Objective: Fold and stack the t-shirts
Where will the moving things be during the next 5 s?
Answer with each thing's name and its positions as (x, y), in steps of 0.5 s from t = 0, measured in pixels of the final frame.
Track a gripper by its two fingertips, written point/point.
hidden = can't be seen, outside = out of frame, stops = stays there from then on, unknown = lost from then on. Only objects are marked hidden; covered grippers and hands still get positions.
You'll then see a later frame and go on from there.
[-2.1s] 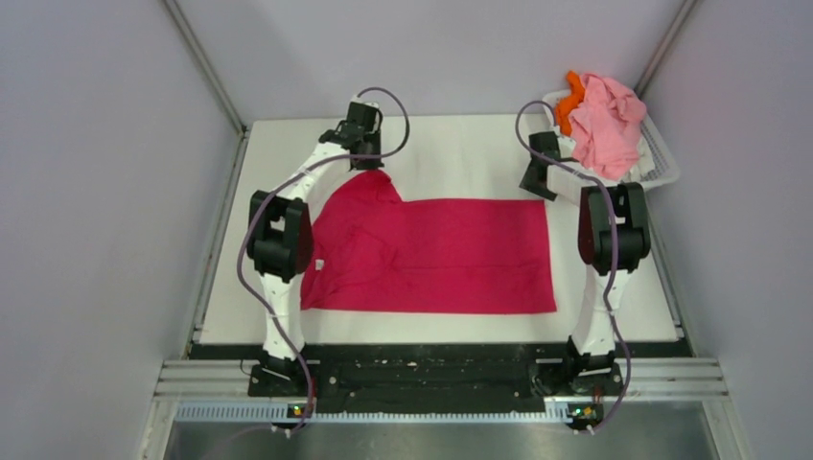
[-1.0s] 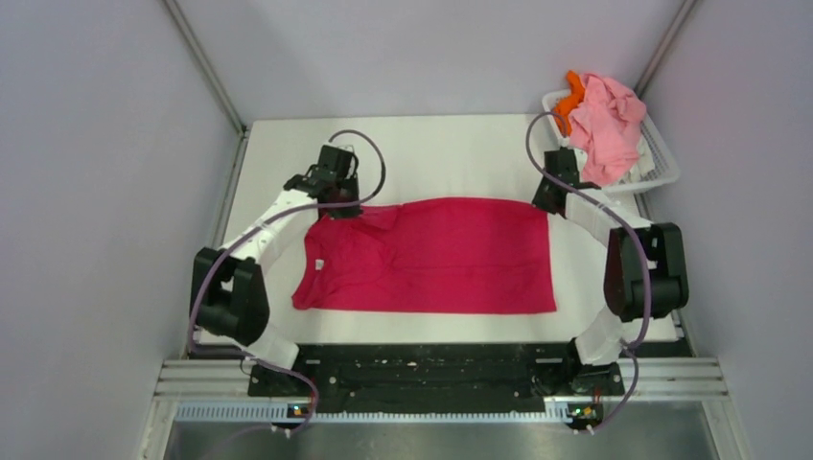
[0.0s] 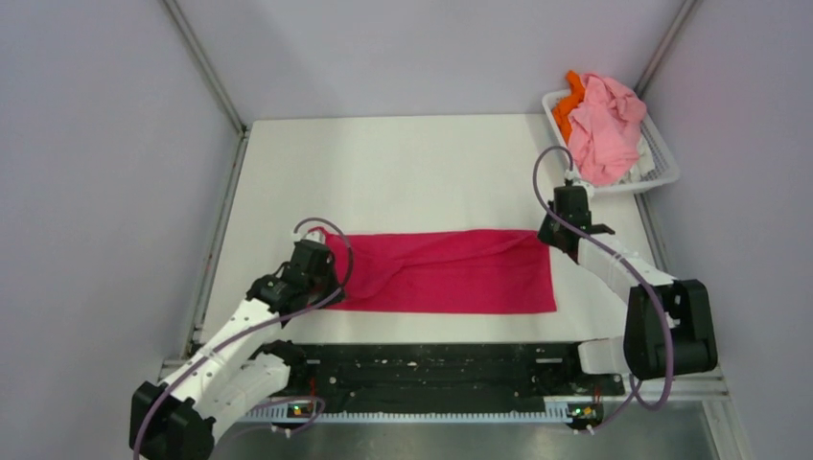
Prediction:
crimson t-shirt: (433, 272) (432, 271) (428, 271) (421, 255) (417, 228) (413, 215) (413, 217) (413, 222) (414, 226) (412, 236) (411, 234)
robot's left gripper: (343, 295)/(345, 294) (333, 288)/(365, 275) (343, 278)/(371, 260) (349, 221)/(374, 201) (406, 149)/(419, 128) (405, 144)/(423, 125) (354, 203)/(382, 191) (345, 303)/(370, 293) (366, 292)/(366, 292) (372, 331)/(372, 331) (382, 279)/(382, 279)
robot's right gripper: (543, 234)/(545, 234) (532, 225)/(564, 240) (492, 231)/(523, 237) (470, 269)/(501, 271) (404, 319)/(433, 307) (390, 317)/(418, 298) (422, 308)/(451, 301) (419, 321)/(438, 317) (431, 321)/(431, 321) (436, 347)/(436, 347) (427, 290)/(427, 290)

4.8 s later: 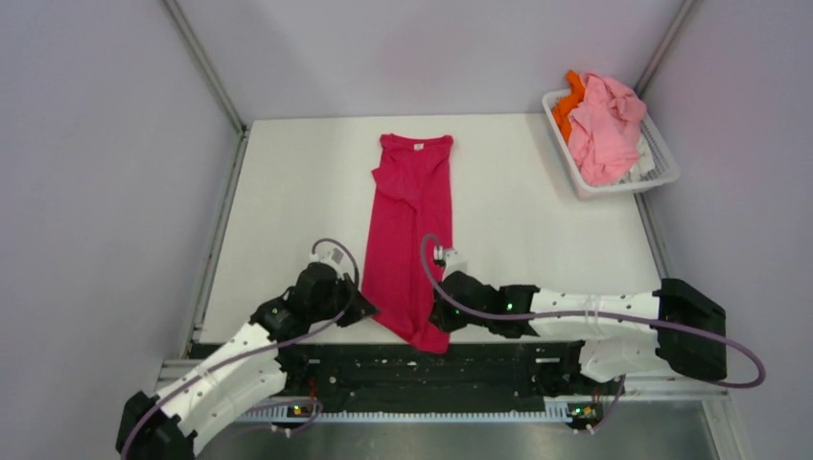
crimson t-shirt: (410, 239) (413, 223) (412, 222) (412, 222) (409, 240) (410, 219) (410, 210) (410, 210) (410, 210) (410, 210) (408, 237)
robot's left gripper: (378, 311)/(378, 311) (392, 263)/(392, 263) (385, 277)/(385, 277) (379, 291)/(379, 291) (362, 312)/(362, 312) (376, 244)/(376, 244) (377, 214)/(377, 214) (364, 209)/(393, 196) (342, 248)/(372, 235) (362, 264)/(370, 260) (361, 290)/(361, 290)
robot's right gripper: (431, 319)/(431, 319) (417, 324)/(428, 315) (403, 332)/(416, 318) (412, 318)/(412, 318) (424, 338)/(424, 338) (431, 265)/(431, 265) (441, 233)/(441, 233) (444, 214)/(457, 212) (437, 243)/(462, 241) (437, 270)/(445, 271) (440, 300)/(440, 300)

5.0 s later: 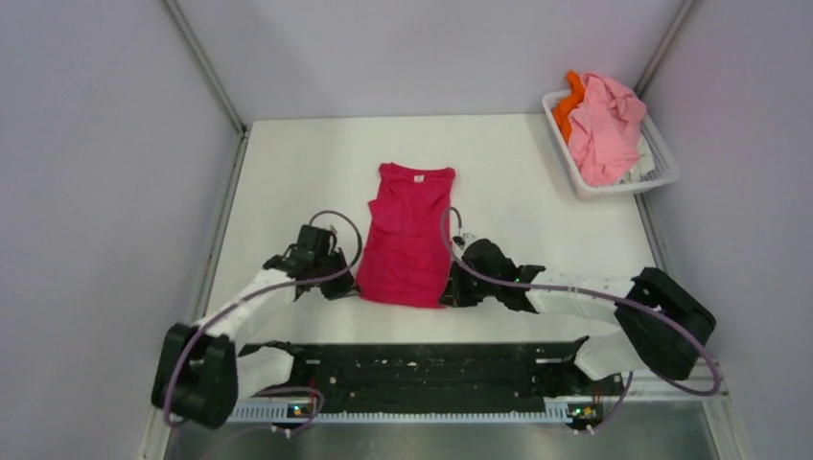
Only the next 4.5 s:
crimson t-shirt: (408, 238) (409, 233) (411, 228) (412, 222) (413, 222) (402, 216) (332, 183) (286, 163) stops
robot's left gripper: (360, 290)/(360, 290) (354, 264)/(354, 264) (370, 199)/(370, 199) (363, 188)/(387, 176) (364, 215)/(385, 206) (370, 210)/(370, 210) (280, 159)/(280, 159) (228, 163)/(256, 149) (265, 151)/(294, 134) (333, 273)/(363, 264)
robot's right gripper: (440, 302)/(440, 302) (446, 278)/(446, 278) (459, 224)/(459, 224) (455, 197)/(464, 206) (449, 193)/(473, 200) (449, 202)/(475, 208) (495, 182)/(527, 187) (504, 190)/(537, 196) (515, 209)/(547, 219) (527, 244)/(558, 255)

